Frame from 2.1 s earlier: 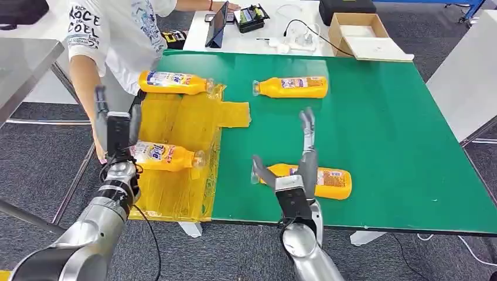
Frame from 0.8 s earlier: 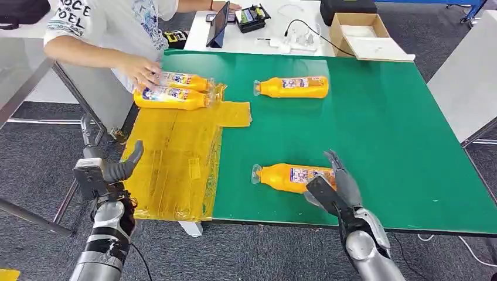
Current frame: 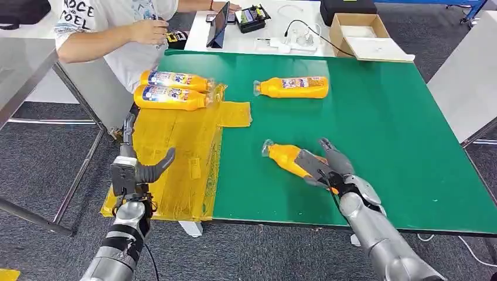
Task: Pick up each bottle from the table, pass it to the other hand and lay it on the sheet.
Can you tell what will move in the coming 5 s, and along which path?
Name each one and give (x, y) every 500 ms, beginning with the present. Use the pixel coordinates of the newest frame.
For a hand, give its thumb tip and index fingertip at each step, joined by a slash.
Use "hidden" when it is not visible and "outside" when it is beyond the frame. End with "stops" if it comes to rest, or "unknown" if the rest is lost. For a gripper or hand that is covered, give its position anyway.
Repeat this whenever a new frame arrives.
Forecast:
orange detergent bottle: (308, 166) (309, 165) (310, 164) (310, 164) (310, 164) (311, 164) (312, 165) (298, 147) (336, 139) (318, 149) (257, 159)
left robot hand: (172, 149)/(131, 115) (175, 154)/(135, 119) (177, 158)/(139, 124) (178, 160)/(140, 126) (178, 161)/(141, 127) (180, 162)/(144, 128) (181, 162)/(144, 128) (183, 163)/(148, 128) (197, 167)/(173, 127) (208, 174)/(194, 127) (222, 182)/(210, 136)
right robot hand: (306, 180)/(323, 139) (306, 182)/(321, 142) (307, 184)/(319, 145) (307, 185)/(317, 146) (307, 185)/(317, 146) (310, 184)/(315, 153) (313, 186)/(318, 154) (298, 175)/(312, 140) (321, 164)/(355, 138) (303, 173)/(338, 147) (255, 187)/(279, 152)
human hand on the left: (166, 23)/(168, 31) (169, 13)/(172, 20) (171, 3)/(176, 10) (167, 2)/(172, 10) (163, 2)/(169, 11) (167, 11)/(173, 21) (183, 23)/(192, 36) (182, 28)/(192, 39) (193, 11)/(203, 17) (252, 52)/(252, 64) (288, 87)/(283, 103)

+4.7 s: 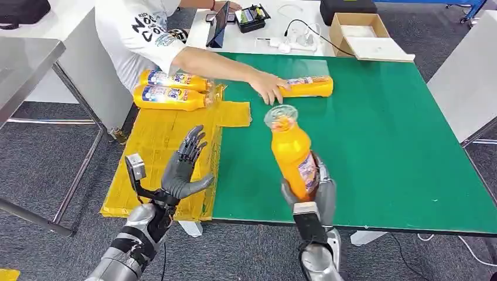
orange detergent bottle: (295, 158) (231, 159) (222, 164) (212, 168) (207, 170) (207, 170) (207, 170) (210, 168) (183, 128) (164, 125) (157, 134)
orange detergent bottle: (297, 87) (297, 92) (297, 154) (303, 173) (304, 181) stops
left robot hand: (212, 178)/(201, 127) (229, 186)/(215, 143) (225, 187)/(225, 136) (221, 187)/(228, 136) (218, 184)/(224, 135) (219, 180)/(220, 145) (221, 178)/(218, 151) (225, 173)/(221, 149) (198, 126)/(175, 113) (179, 132)/(170, 104) (174, 143)/(169, 115)
right robot hand: (284, 182)/(315, 154) (236, 190)/(255, 151) (232, 195)/(245, 155) (218, 198)/(234, 160) (215, 199)/(230, 161) (214, 198)/(230, 163) (214, 198)/(231, 165) (217, 203)/(235, 161) (231, 181)/(259, 140) (282, 170)/(309, 115) (293, 171)/(322, 109)
human hand on the left: (288, 84)/(282, 101) (288, 89)/(284, 105) (269, 142)/(277, 154) (282, 163)/(282, 177) (285, 174)/(281, 188) (246, 91)/(250, 102) (156, 21)/(162, 37) (165, 10)/(169, 22) (169, 16)/(173, 27) (189, 17)/(192, 30) (194, 20)/(197, 32)

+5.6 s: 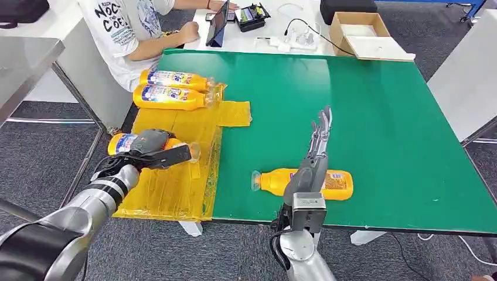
orange detergent bottle: (152, 147) (152, 148) (158, 157) (158, 158) (158, 158) (158, 158) (160, 154) (164, 136) (168, 118) stops
orange detergent bottle: (304, 183) (304, 183) (304, 183) (304, 183) (304, 183) (304, 183) (304, 183) (303, 180) (303, 176) stops
left robot hand: (171, 158)/(169, 133) (171, 162)/(170, 134) (186, 176)/(189, 136) (185, 164)/(192, 135) (178, 153)/(190, 134) (132, 130)/(86, 115) (131, 128)/(70, 107) (148, 133)/(91, 106) (164, 138)/(115, 105) (176, 139)/(133, 106) (180, 140)/(139, 106)
right robot hand: (295, 175)/(328, 108) (292, 174)/(318, 110) (290, 171)/(311, 109) (289, 169)/(308, 110) (288, 168)/(306, 110) (288, 166)/(322, 124) (304, 177)/(333, 138) (310, 184)/(330, 142) (313, 189)/(322, 145) (312, 189)/(311, 148) (316, 192)/(309, 152)
human hand on the left: (195, 24)/(199, 35) (195, 24)/(199, 35) (196, 25)/(200, 36) (196, 25)/(200, 36) (193, 26)/(196, 38) (155, 68)/(154, 84) (138, 121)/(127, 138) (137, 81)/(135, 97) (146, 28)/(154, 42) (174, 19)/(180, 32) outside

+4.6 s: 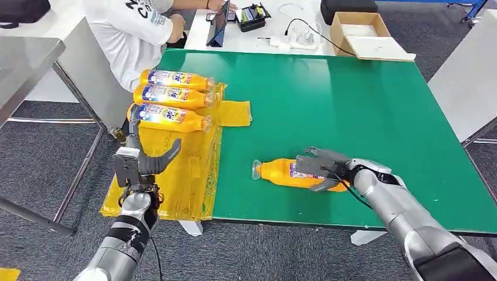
orange detergent bottle: (303, 174) (303, 173) (303, 172) (300, 168) (318, 150) (350, 126) (336, 145) (299, 152) (276, 134) (243, 142) (220, 157)
left robot hand: (179, 140)/(137, 106) (181, 140)/(140, 106) (182, 140)/(140, 107) (181, 143)/(139, 109) (182, 144)/(141, 110) (183, 144)/(144, 113) (203, 152)/(178, 111) (214, 165)/(200, 116) (227, 176)/(219, 122) (232, 179)/(226, 126) (232, 178)/(229, 125)
right robot hand: (311, 189)/(308, 148) (318, 193)/(309, 153) (319, 191)/(310, 154) (315, 186)/(312, 152) (318, 171)/(335, 145) (328, 151)/(374, 136) (315, 168)/(359, 155) (285, 179)/(322, 160) (266, 164)/(300, 142) (242, 174)/(269, 147) (226, 192)/(246, 160)
human hand on the right: (229, 10)/(237, 7) outside outside (234, 7)/(245, 2) stops

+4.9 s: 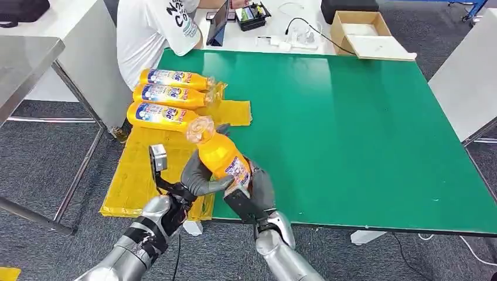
orange detergent bottle: (221, 156) (214, 162) (212, 162) (211, 160) (210, 158) (195, 150) (162, 133) (146, 130) (153, 134) (157, 143) (161, 150)
left robot hand: (232, 179)/(229, 125) (231, 176)/(227, 124) (227, 174)/(224, 138) (225, 170)/(222, 139) (224, 165)/(221, 138) (207, 147)/(198, 127) (181, 128)/(154, 113) (160, 140)/(155, 109) (168, 145)/(172, 115) (172, 154)/(177, 126) (176, 161)/(181, 135)
right robot hand: (228, 191)/(248, 159) (218, 196)/(239, 165) (218, 196)/(239, 164) (218, 194)/(242, 157) (218, 191)/(246, 149) (238, 176)/(262, 135) (273, 161)/(297, 117) (319, 182)/(369, 113) (334, 179)/(391, 118) (327, 172)/(382, 108) (319, 166)/(369, 100)
human hand on the right: (237, 8)/(248, 3) (237, 8)/(248, 3) (237, 8)/(248, 3) (237, 8)/(248, 3) (237, 8)/(249, 3) (235, 7)/(245, 3) (228, 5)/(236, 1) stops

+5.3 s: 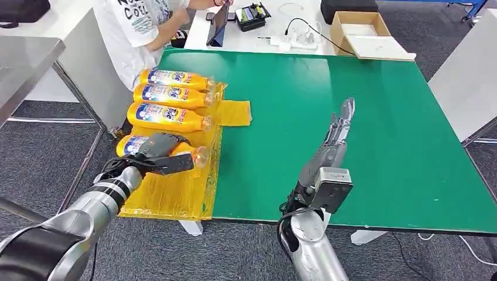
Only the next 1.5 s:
orange detergent bottle: (162, 151) (164, 159) stops
left robot hand: (177, 163)/(182, 137) (185, 177)/(196, 137) (199, 182)/(208, 144) (172, 133)/(142, 106)
right robot hand: (308, 167)/(352, 99) (304, 166)/(345, 100) (299, 165)/(335, 99) (295, 165)/(323, 105)
human hand on the left: (186, 11)/(189, 19) (207, 27)/(219, 36) (208, 33)/(220, 39) (208, 33)/(219, 38)

